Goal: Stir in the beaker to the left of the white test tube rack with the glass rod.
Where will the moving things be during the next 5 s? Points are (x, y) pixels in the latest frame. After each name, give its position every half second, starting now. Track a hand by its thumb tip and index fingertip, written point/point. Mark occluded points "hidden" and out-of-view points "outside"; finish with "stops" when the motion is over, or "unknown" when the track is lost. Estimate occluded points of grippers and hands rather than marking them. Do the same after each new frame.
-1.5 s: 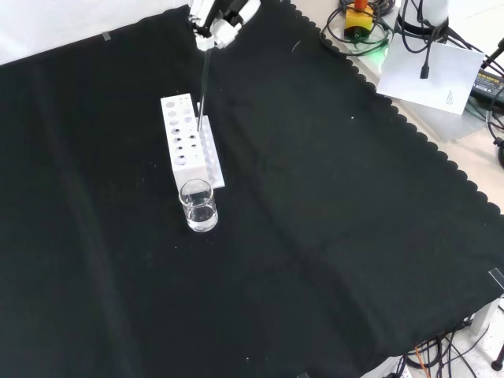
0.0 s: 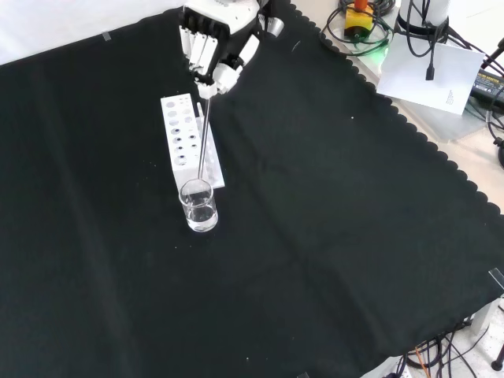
glass rod: (205, 132) (201, 146) (193, 151) (194, 157) (196, 171) (194, 177) (189, 174) (196, 169) (197, 179) (189, 178) (193, 168)
white five-fingered robot hand: (215, 89)/(205, 93) (210, 105)/(199, 110) (199, 111)/(190, 116) (201, 119)/(191, 123) (200, 136)/(192, 142) (198, 143)/(189, 148) (193, 140)/(184, 146) (200, 134)/(191, 139) (201, 145)/(193, 151) (193, 144)/(184, 150) (196, 133)/(187, 139)

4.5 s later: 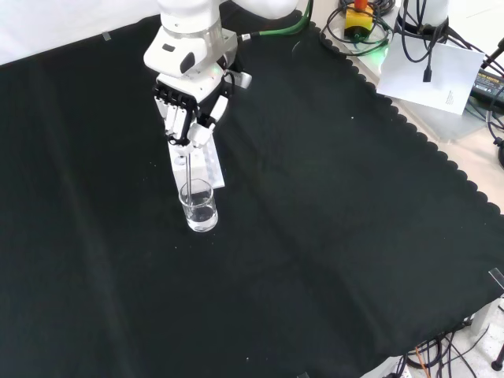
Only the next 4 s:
glass rod: (189, 178) (193, 168) (202, 181) (197, 174) (192, 170) (193, 178) (191, 182) (206, 171) (209, 178)
white five-fingered robot hand: (193, 144)/(184, 150) (196, 133)/(187, 139) (206, 148)/(198, 154) (200, 140)/(191, 146) (195, 136)/(186, 141) (196, 144)/(188, 150) (195, 147)/(187, 154) (209, 137)/(201, 143) (214, 145)/(206, 150)

